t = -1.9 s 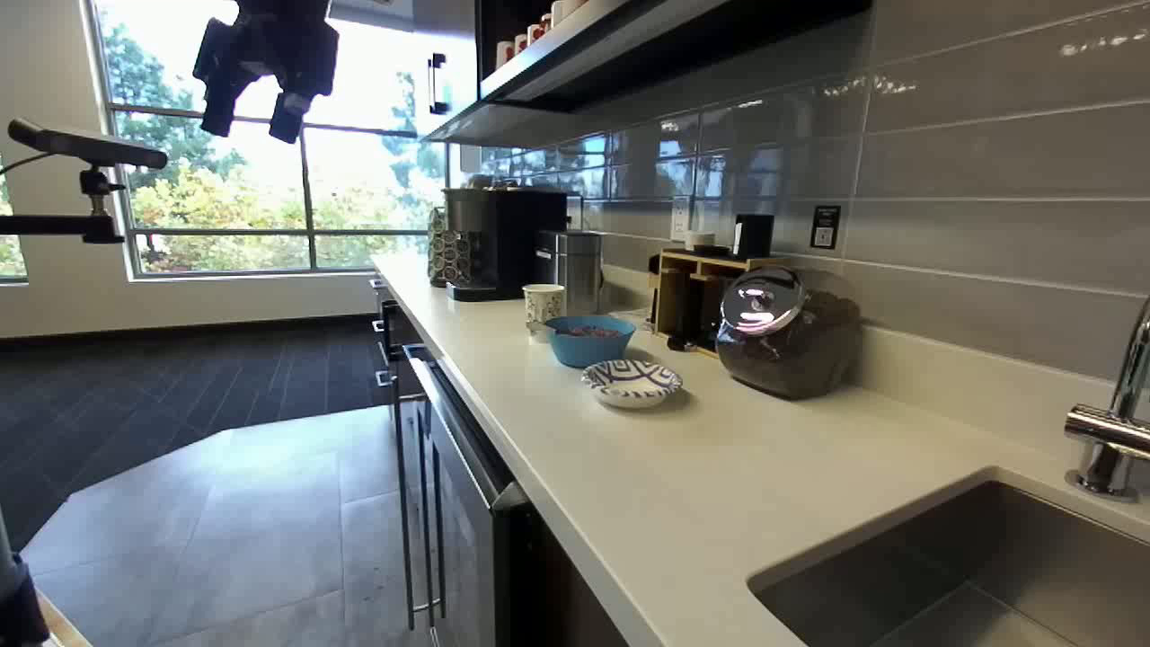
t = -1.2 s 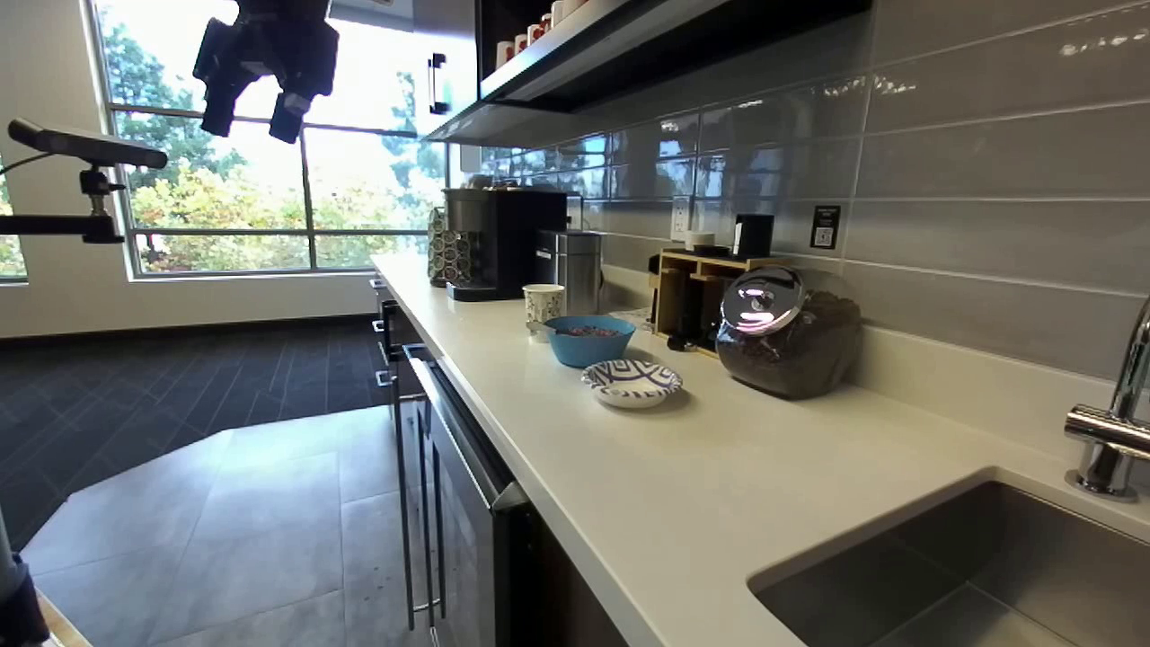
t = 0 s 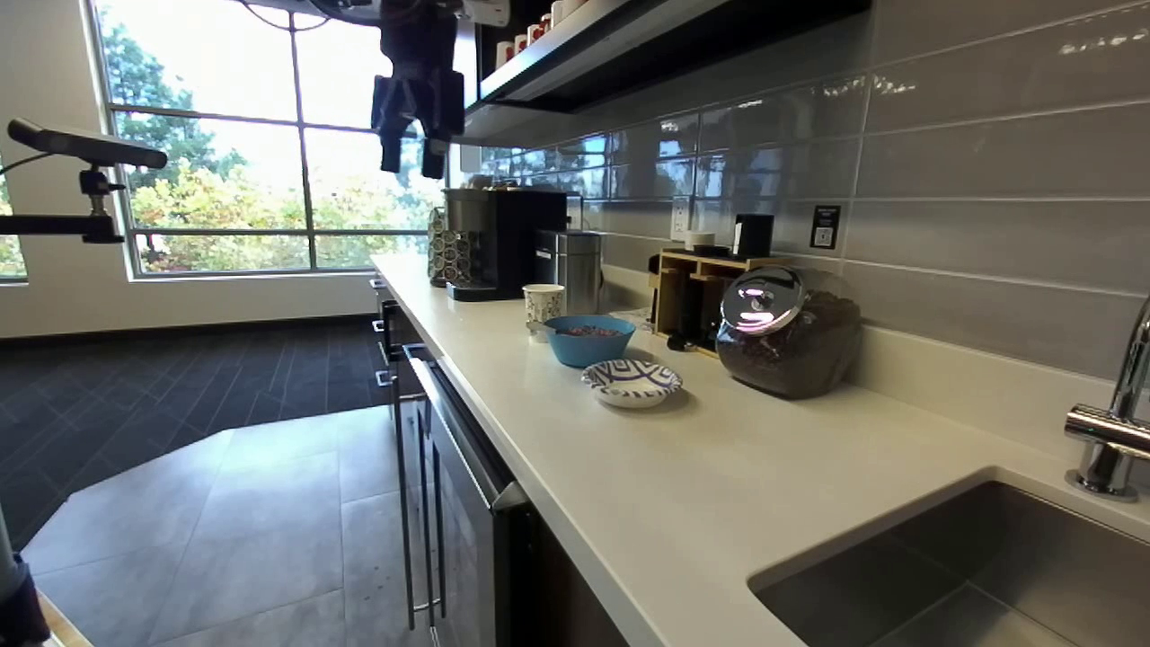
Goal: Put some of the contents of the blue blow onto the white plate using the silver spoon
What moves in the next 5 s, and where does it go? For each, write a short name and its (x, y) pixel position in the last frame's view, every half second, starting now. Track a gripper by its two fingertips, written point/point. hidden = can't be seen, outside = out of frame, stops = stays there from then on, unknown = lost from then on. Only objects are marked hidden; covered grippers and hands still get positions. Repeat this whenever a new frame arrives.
gripper: (433, 179)/(392, 174) (499, 226)/(476, 208) (537, 280)/(521, 251) (538, 276)/(522, 247) (560, 307)/(545, 276) (559, 333)/(547, 298) (555, 342)/(548, 316) (537, 341)/(535, 328) (543, 344)/(540, 326) (543, 338)/(541, 328) (539, 335)/(538, 329)

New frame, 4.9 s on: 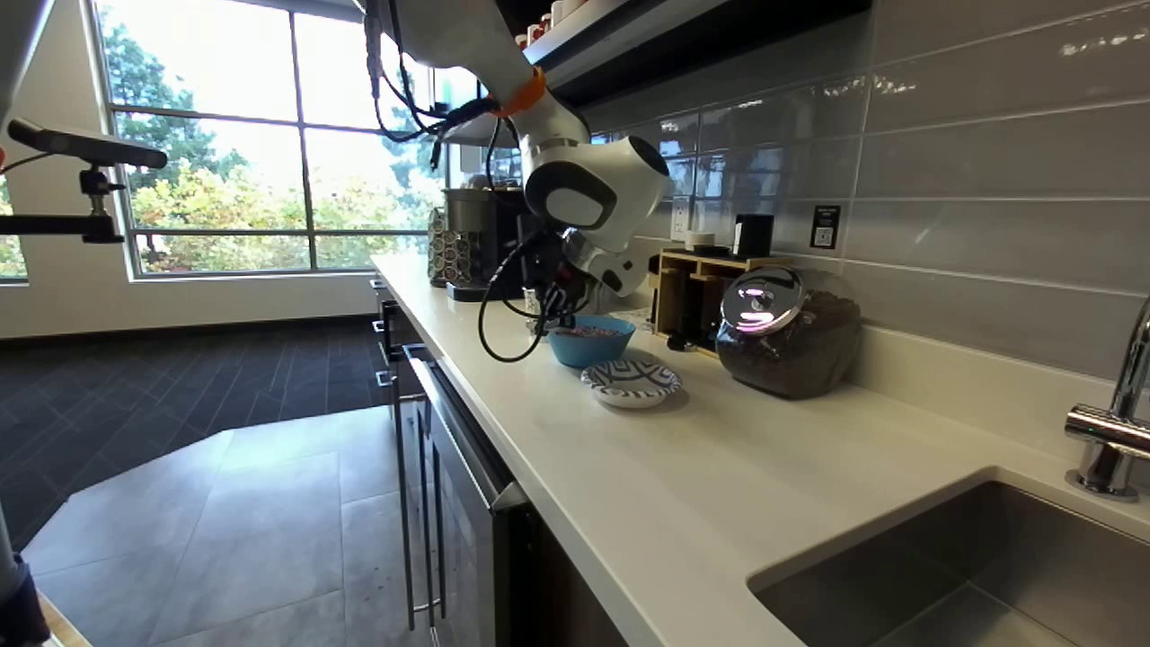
gripper: (540, 336)/(539, 329) (537, 333)/(537, 330) (534, 330)/(534, 328) (530, 321)/(530, 319) (528, 320)/(528, 318) (533, 318)/(533, 315) (521, 296)/(522, 294) (506, 283)/(506, 281) (500, 308)/(500, 305) (523, 315)/(523, 312) (534, 335)/(535, 332)

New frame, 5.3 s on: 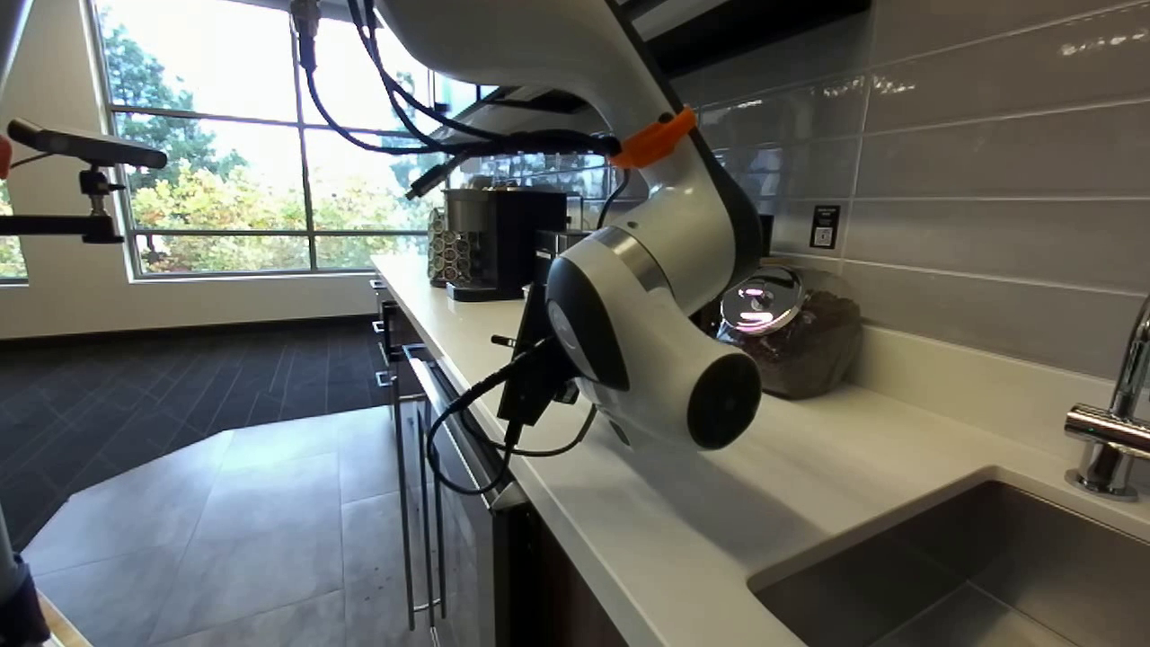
silver spoon: hidden hidden (579, 361) (581, 365) (578, 357) (568, 332) (557, 308) (557, 296) (575, 301) (584, 308) (583, 319)
gripper: (547, 347)/(548, 344) (559, 354)/(559, 352) (550, 358)/(551, 356) (558, 367)/(559, 365) (557, 369)/(557, 367) (555, 346)/(554, 344) (534, 301)/(533, 299) (527, 311)/(525, 310) (559, 310)/(558, 309) (566, 316)/(564, 316) (569, 324)/(567, 323)

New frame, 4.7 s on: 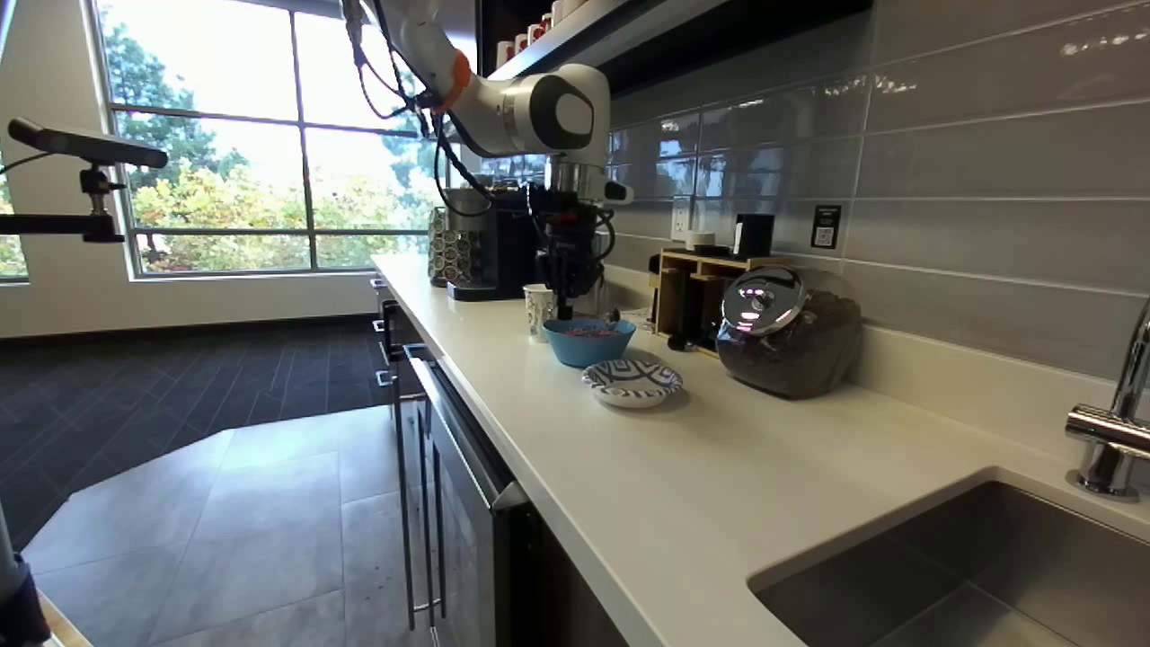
gripper: (566, 321)/(564, 320) (571, 325)/(569, 324) (572, 326)/(570, 326) (565, 328)/(562, 327) (559, 329)/(557, 328) (554, 331)/(552, 330) (541, 333)/(540, 331) (545, 332)/(544, 330) (555, 327)/(554, 325) (550, 324)/(550, 322) (533, 299)/(532, 296)

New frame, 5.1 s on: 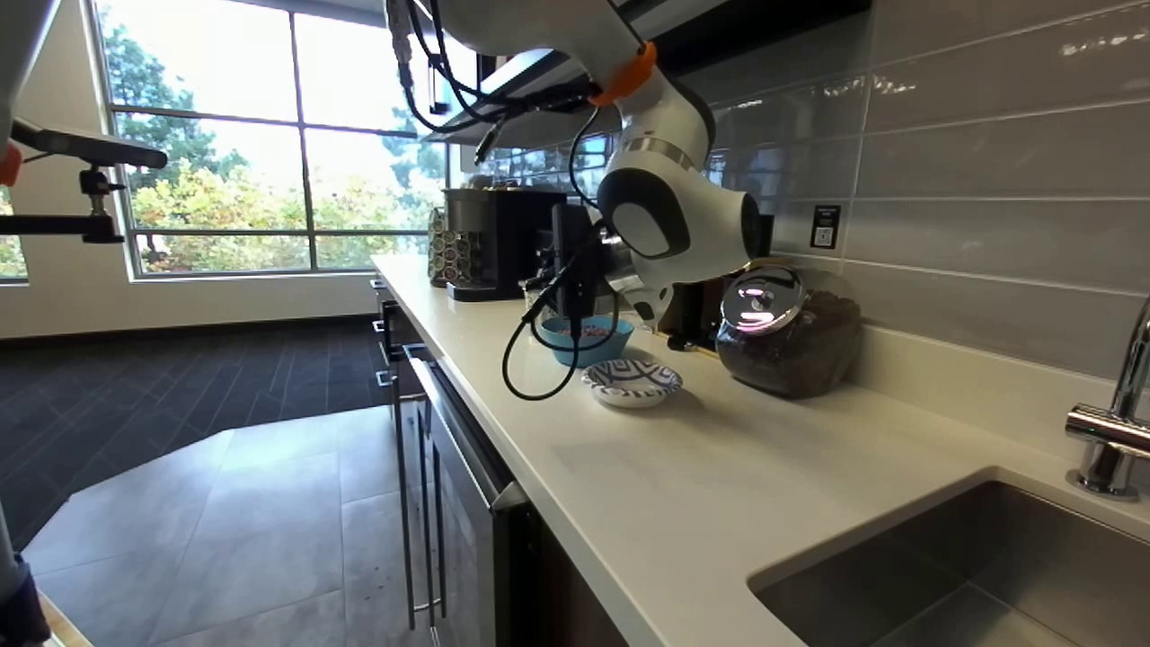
silver spoon: (562, 306) (565, 310) hidden hidden (584, 361) (582, 368) (581, 365) (579, 361) (575, 356) stops
gripper: (529, 293)/(528, 290) (511, 282)/(511, 279) (526, 306)/(527, 303) (547, 344)/(548, 341) (560, 364)/(560, 361) (554, 368)/(554, 366) (554, 376)/(554, 374) (550, 352)/(549, 350) (547, 346)/(547, 343) (541, 350)/(542, 348) (542, 364)/(543, 361)

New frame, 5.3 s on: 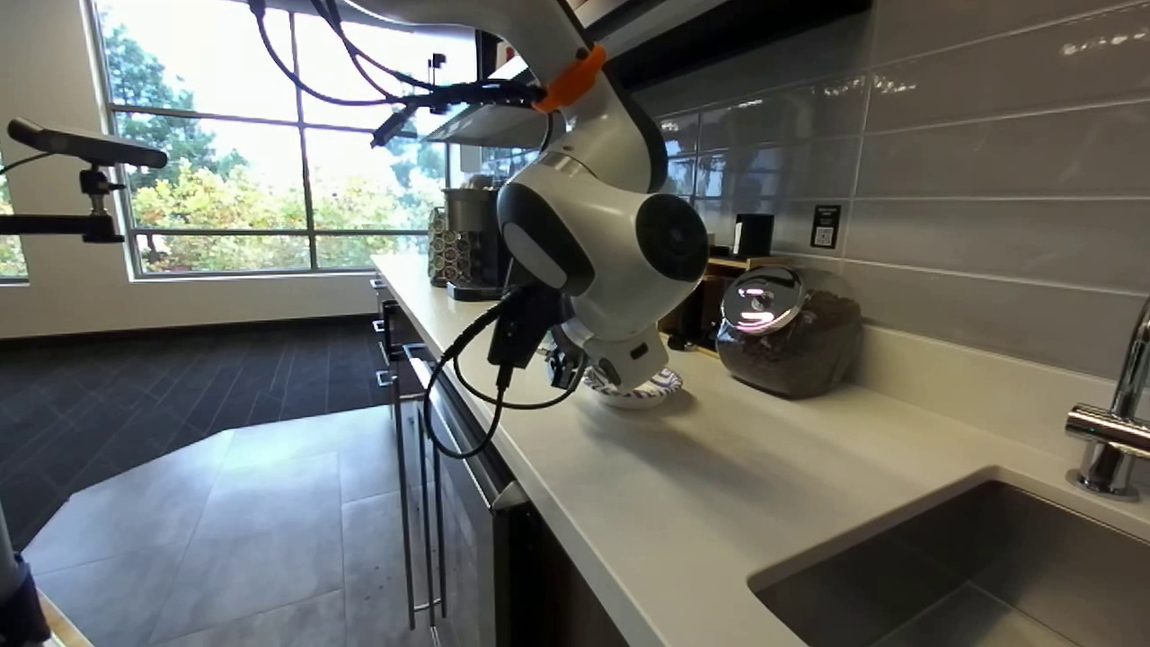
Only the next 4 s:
gripper: (548, 362)/(549, 359) (541, 363)/(541, 361) (540, 369)/(540, 366) (544, 362)/(544, 359) (548, 367)/(549, 365) (551, 373)/(552, 370) (551, 382)/(554, 369) (549, 398)/(558, 355) (566, 369)/(567, 314)

